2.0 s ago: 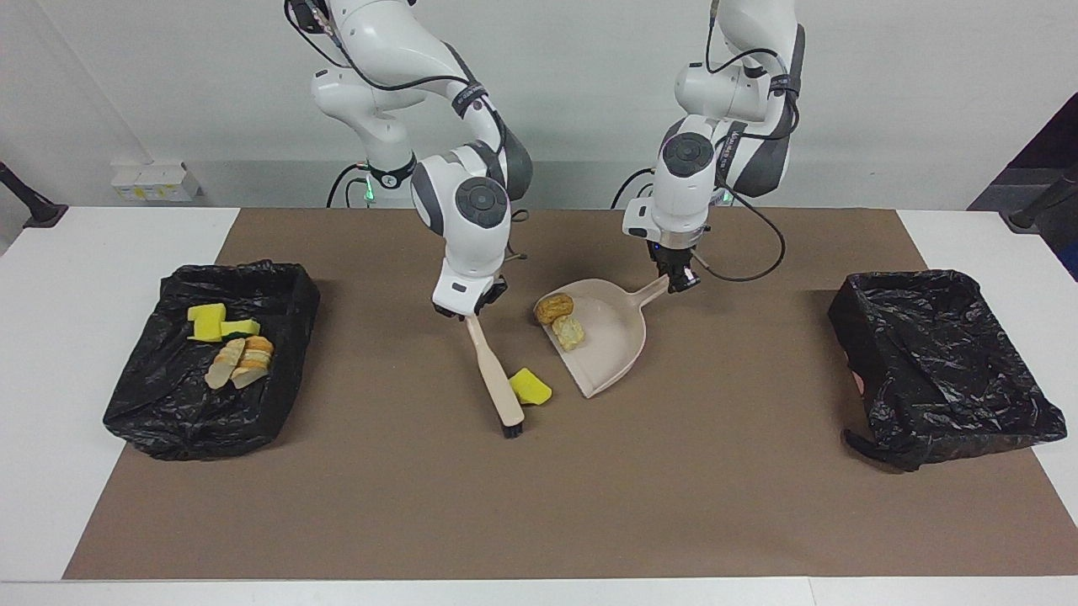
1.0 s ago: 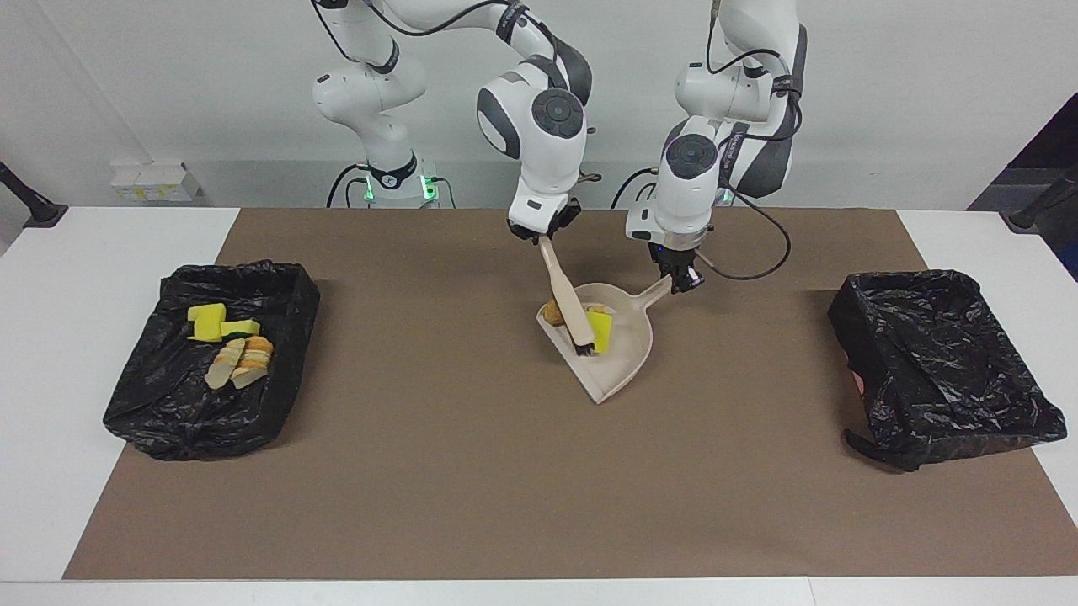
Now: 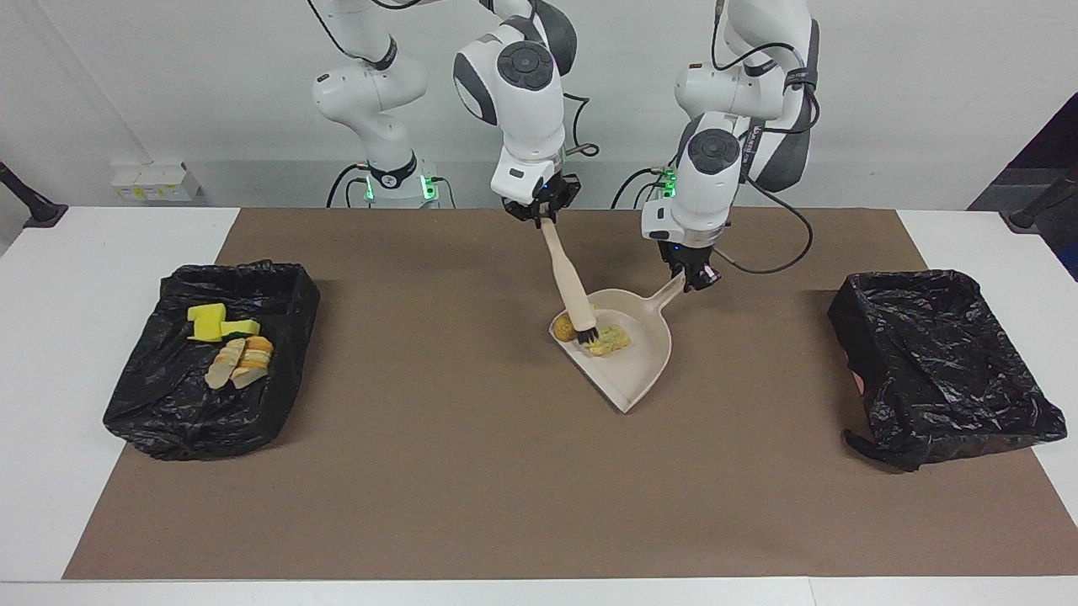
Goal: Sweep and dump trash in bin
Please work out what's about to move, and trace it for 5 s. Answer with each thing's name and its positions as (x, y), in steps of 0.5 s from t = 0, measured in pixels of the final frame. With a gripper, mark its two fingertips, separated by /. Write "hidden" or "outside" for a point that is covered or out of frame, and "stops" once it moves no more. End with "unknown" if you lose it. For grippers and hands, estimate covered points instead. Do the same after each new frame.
beige hand brush: (569, 286) (603, 280) (558, 279) (541, 257) (553, 243) (566, 289) (617, 354) (660, 370) (679, 344) (684, 326) (679, 321)
beige dustpan: (618, 342) (607, 332) (634, 342) (691, 355) (720, 344) (732, 317) (750, 328) (744, 341) (729, 345) (727, 350) (740, 353)
yellow and green sponge: (593, 338) (580, 318) (599, 338) (638, 405) (692, 390) (694, 386) (694, 385) (696, 381) (707, 353) stops
golden brown nugget: (566, 328) (558, 316) (579, 333) (634, 353) (663, 342) (680, 301) (701, 305) (700, 315) stops
pale yellow food piece: (610, 338) (597, 334) (626, 346) (691, 366) (720, 357) (732, 327) (741, 332) (735, 344) (730, 335) (728, 338) (733, 343)
robot's left gripper: (676, 281)/(687, 290) (664, 270)/(675, 280) (667, 272)/(679, 280) (716, 276)/(731, 284) (741, 264)/(756, 271) (784, 248)/(797, 258) (830, 274)/(842, 286) (821, 296)/(831, 309) (804, 307)/(812, 320) (797, 306)/(807, 319) (806, 299)/(818, 312)
robot's right gripper: (538, 225)/(551, 221) (577, 221)/(591, 217) (541, 221)/(555, 218) (524, 199)/(537, 198) (539, 185)/(551, 183) (549, 225)/(562, 223) (593, 296)/(606, 294) (622, 317)/(634, 313) (634, 298)/(645, 293) (640, 270)/(651, 265) (631, 267)/(642, 263)

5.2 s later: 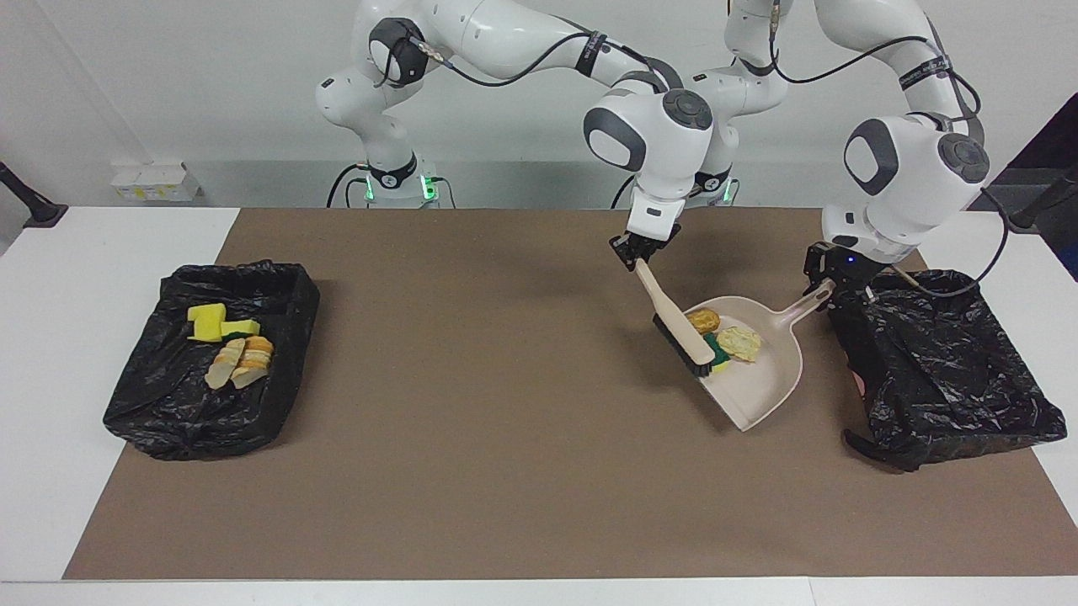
beige hand brush: (677, 320) (689, 327) (696, 332) (691, 341) (674, 351) (617, 319) (585, 274) (569, 247) stops
beige dustpan: (746, 353) (764, 350) (767, 346) (776, 335) (799, 318) (885, 285) (943, 299) (1004, 310) (1028, 322) (1031, 340) (1029, 322)
yellow and green sponge: (714, 352) (731, 349) (740, 342) (750, 333) (772, 320) (857, 288) (916, 304) (977, 317) (986, 334) (977, 374) (979, 377)
golden brown nugget: (702, 322) (715, 319) (718, 316) (727, 307) (750, 290) (827, 258) (882, 274) (939, 289) (937, 310) (889, 335) (889, 343)
pale yellow food piece: (738, 342) (755, 334) (759, 327) (769, 316) (794, 301) (877, 265) (934, 280) (995, 293) (994, 305) (941, 340) (925, 323)
robot's left gripper: (809, 296)/(821, 308) (821, 286)/(834, 298) (822, 284)/(835, 296) (829, 274)/(842, 286) (856, 251)/(869, 263) (940, 207)/(956, 218) (1007, 222)/(1026, 233) outside outside outside outside
robot's right gripper: (630, 269)/(642, 264) (633, 277)/(644, 272) (635, 286)/(645, 279) (620, 309)/(628, 301) (610, 310)/(619, 302) (580, 260)/(591, 258) (571, 220)/(583, 220) (562, 197)/(573, 198) stops

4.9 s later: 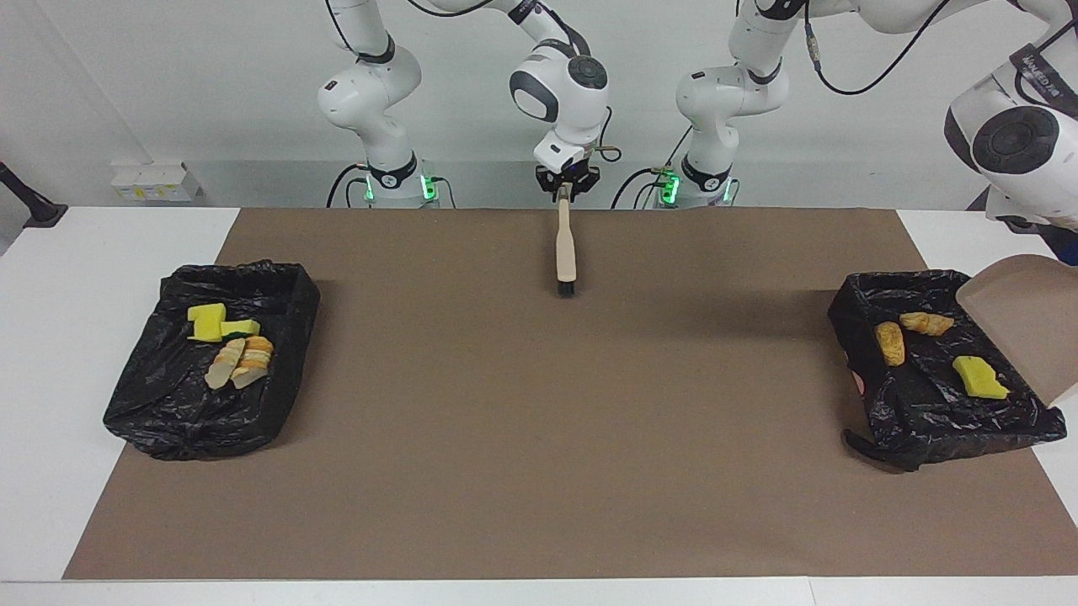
beige dustpan: (1038, 320) (957, 342) (876, 374) (762, 393) (631, 397) (555, 404) (541, 399) stops
robot's left gripper: outside (1054, 245)/(1075, 258) (936, 265)/(961, 272) (761, 281)/(782, 285) (618, 300)/(636, 302) (551, 318)/(567, 320) (533, 316)/(556, 317) (567, 320)/(616, 319) (676, 317)/(727, 318) (782, 281)/(837, 286) (821, 245)/(880, 248)
robot's right gripper: (556, 201)/(571, 201) (546, 202)/(582, 203) (520, 231)/(564, 235) (423, 237)/(472, 245) (340, 209)/(395, 219) (268, 197)/(328, 208) stops

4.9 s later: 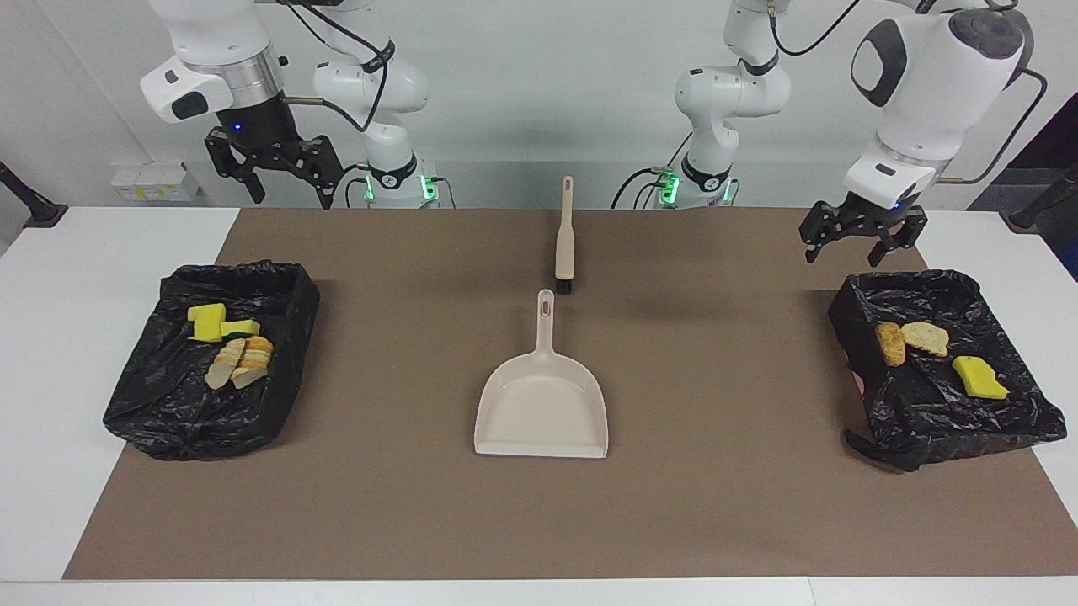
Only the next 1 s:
robot's left gripper: (811, 260)/(870, 262) (836, 190)/(900, 192) (829, 187)/(891, 190)

